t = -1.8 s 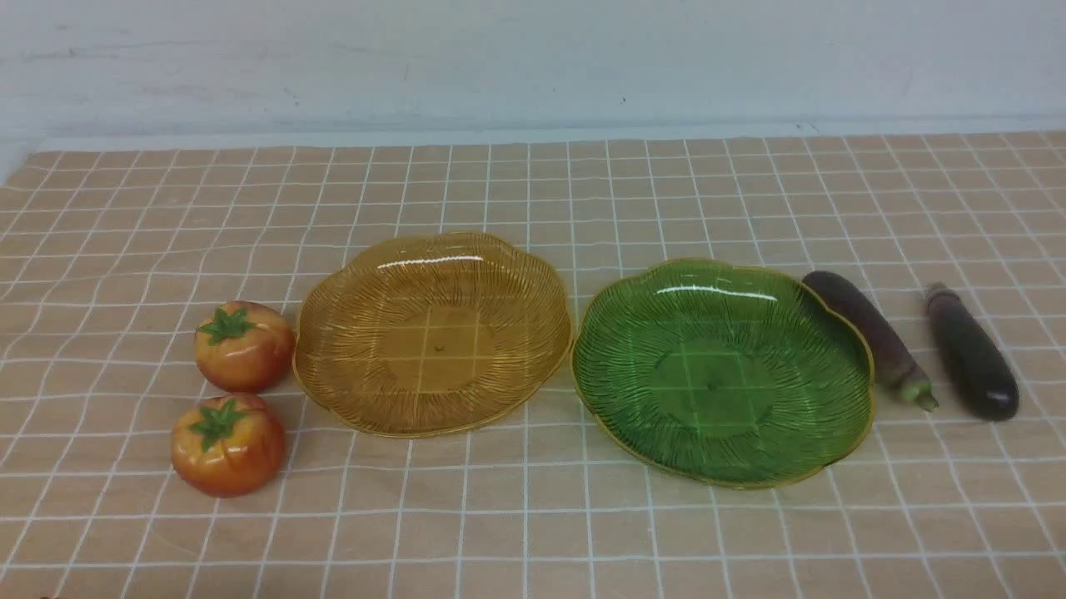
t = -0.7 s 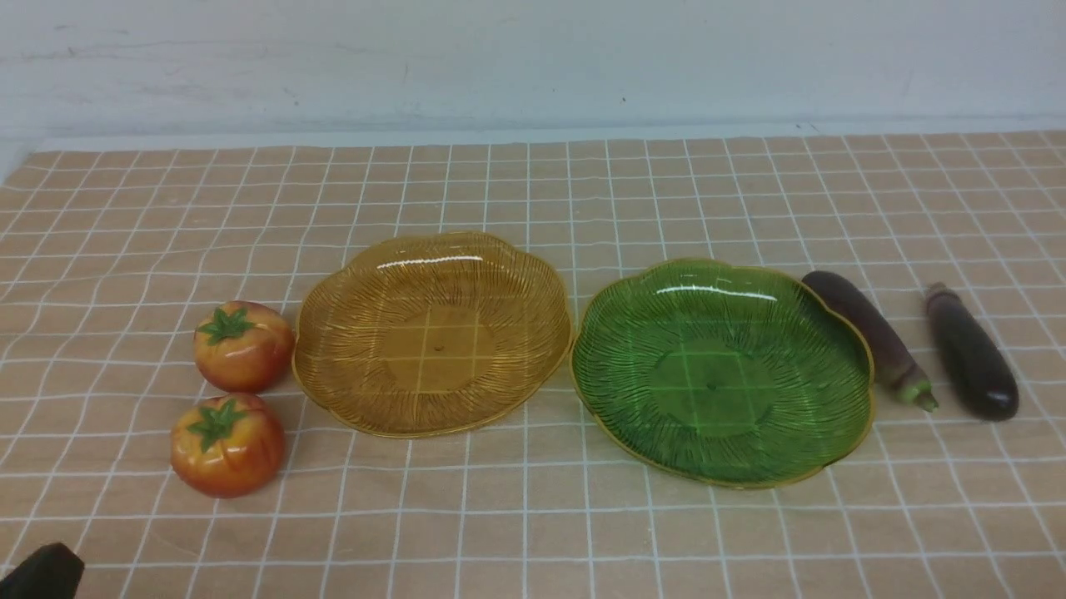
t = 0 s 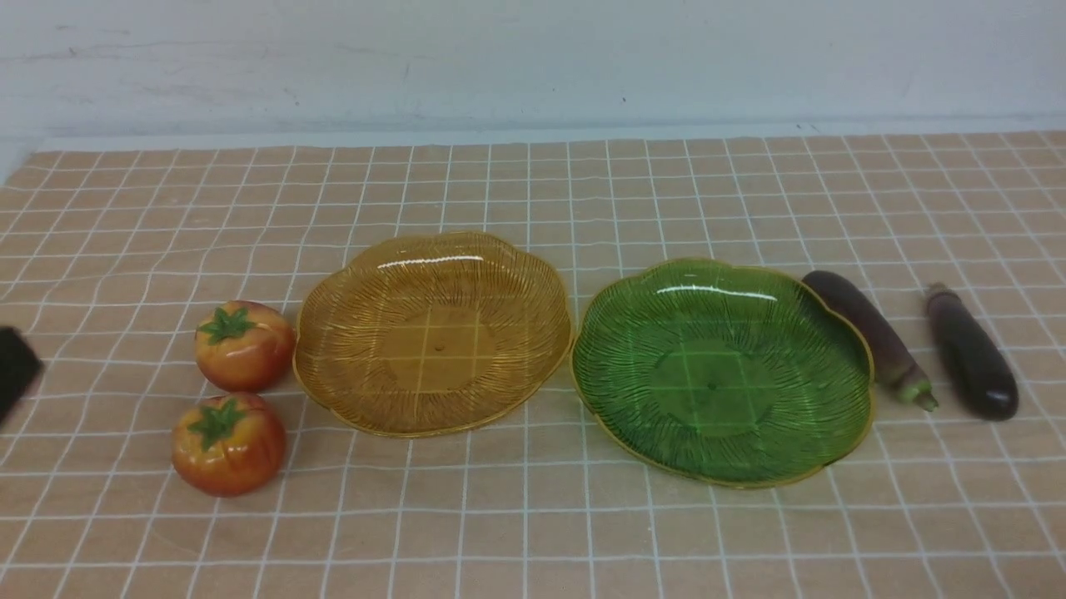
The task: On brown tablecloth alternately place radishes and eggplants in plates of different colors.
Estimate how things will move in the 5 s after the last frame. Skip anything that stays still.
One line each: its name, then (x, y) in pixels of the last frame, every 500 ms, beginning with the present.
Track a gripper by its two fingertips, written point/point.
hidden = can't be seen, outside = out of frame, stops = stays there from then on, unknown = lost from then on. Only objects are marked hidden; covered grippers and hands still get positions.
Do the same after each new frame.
red-orange tomato: (228, 444) (228, 444) (225, 445) (223, 446) (214, 448) (211, 455) (209, 452) (186, 424) (197, 446) stops
left gripper: (12, 329)/(38, 364) (193, 416)/(192, 446) (181, 410)/(220, 432) (168, 403)/(248, 418) (163, 403)/(259, 416) (176, 402)/(244, 414) (185, 404)/(214, 410) (161, 415)/(196, 420) (146, 403)/(222, 427) (135, 404)/(232, 431) (153, 406)/(243, 432)

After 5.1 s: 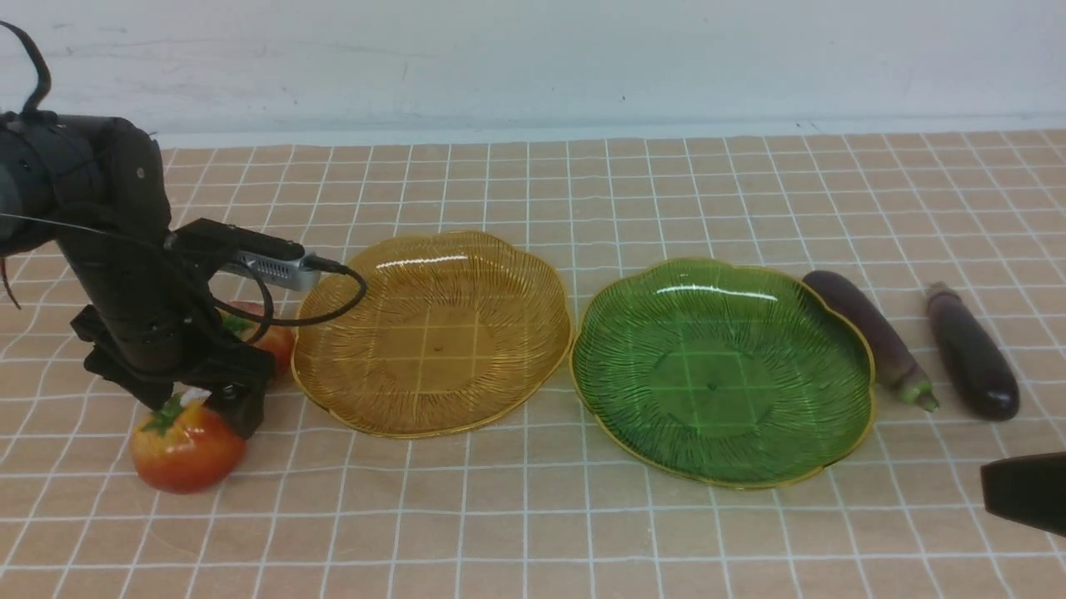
red-orange tomato: (190, 443) (192, 454) (308, 339) (382, 354) (400, 348) (430, 355) (468, 350) (471, 353) (455, 361) (449, 361) (464, 362)
red-orange tomato: (243, 346) (243, 346) (243, 346) (243, 346) (243, 346) (243, 346) (243, 346) (243, 346) (223, 331) (179, 299) (310, 313)
left gripper: (157, 406)/(245, 433) (160, 419)/(248, 449) (261, 299)/(355, 324) (337, 314)/(422, 338) (295, 248)/(355, 265) (241, 269)/(273, 278) (198, 293)/(256, 314) (188, 314)/(270, 341) (177, 309)/(246, 327) (145, 275)/(188, 282) (280, 286)/(316, 292)

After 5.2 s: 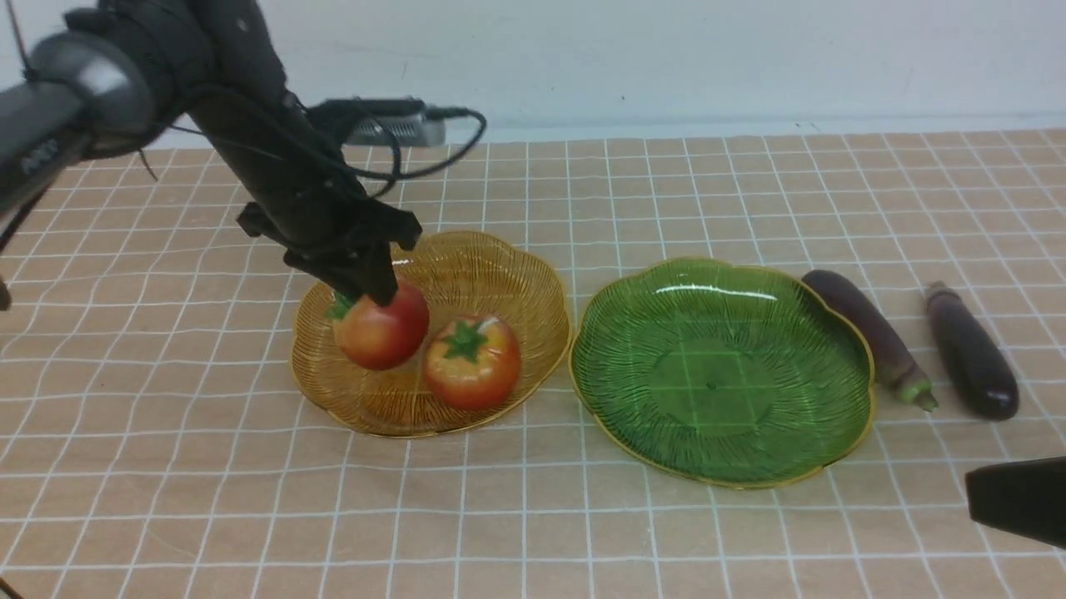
red-orange tomato: (471, 363) (500, 353) (496, 356) stops
red-orange tomato: (380, 323) (396, 349) stops
dark purple eggplant: (974, 354) (974, 354) (974, 354) (974, 354) (974, 285) (839, 292) (689, 360) (688, 382) (717, 382) (745, 359) (789, 340)
purple eggplant with green stem: (868, 333) (868, 333) (868, 333) (868, 333) (868, 333) (868, 333) (868, 333) (868, 333) (868, 332) (870, 327) (865, 311)
green translucent plate: (723, 373) (723, 373) (723, 373) (723, 373) (723, 373) (723, 373) (723, 373) (723, 373) (722, 370) (718, 358) (715, 353)
left gripper: (351, 295)/(386, 301) (311, 241)/(371, 246) (174, 359)/(190, 365) outside outside outside outside outside outside outside outside
right gripper: (966, 474)/(971, 516) outside (1034, 230)/(1053, 298) (978, 290)/(1034, 326) (944, 269)/(1012, 281) (810, 273)/(869, 274) (706, 302)/(757, 295) (845, 240)/(873, 238) (869, 259)/(907, 258) (852, 283)/(897, 284) (830, 290)/(883, 293)

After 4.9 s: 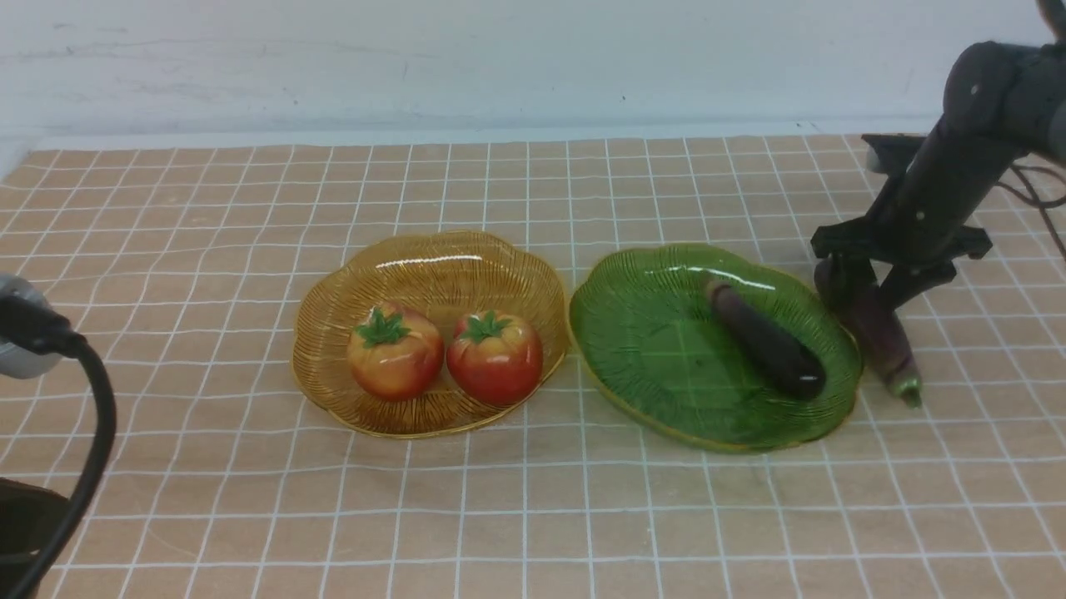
dark purple eggplant: (768, 341) (788, 341) stops
purple eggplant with green stem: (871, 323) (807, 313) (735, 315) (697, 326) (683, 341) (698, 336) (686, 340) stops
right gripper: (838, 301)/(889, 304) (782, 275)/(843, 277) (721, 256)/(793, 256) outside outside outside outside outside outside outside outside

